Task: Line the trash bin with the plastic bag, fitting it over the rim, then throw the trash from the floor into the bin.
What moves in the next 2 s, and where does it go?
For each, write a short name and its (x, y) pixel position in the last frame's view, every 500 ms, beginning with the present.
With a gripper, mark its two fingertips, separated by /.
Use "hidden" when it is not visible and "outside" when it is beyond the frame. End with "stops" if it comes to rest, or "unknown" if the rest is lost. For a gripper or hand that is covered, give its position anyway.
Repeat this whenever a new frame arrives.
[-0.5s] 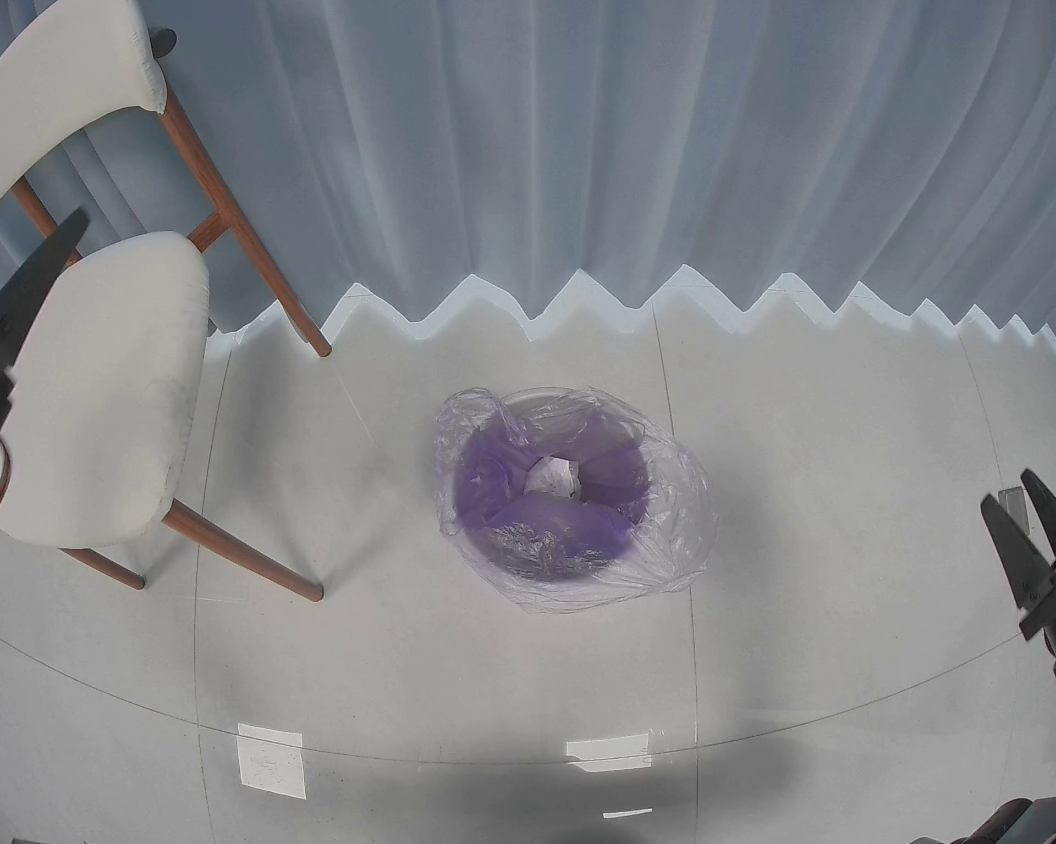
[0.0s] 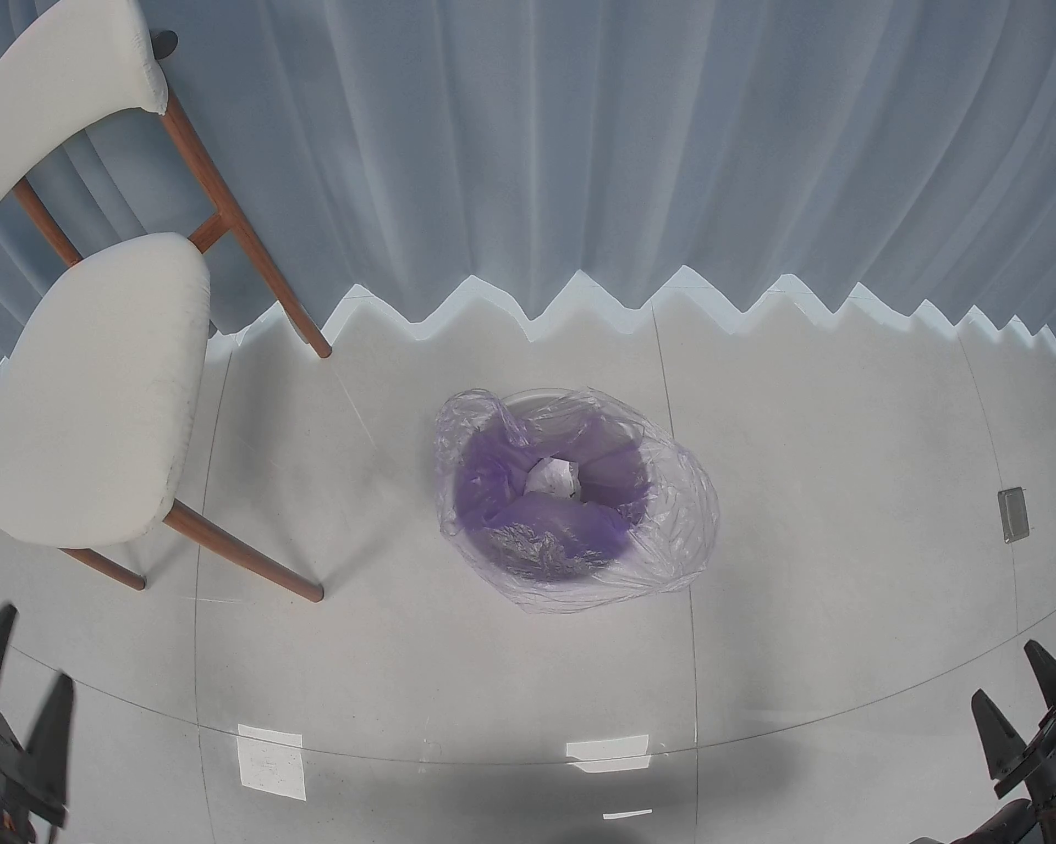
robot's left gripper: (14, 609)/(66, 678) (10, 700)/(74, 711) (34, 699)/(108, 735) (39, 702)/(114, 740) (52, 710)/(128, 752)
robot's right gripper: (979, 694)/(1027, 649) (999, 702)/(1053, 659) (1000, 701)/(1054, 666) (993, 709)/(1049, 669) (991, 710)/(1048, 670)

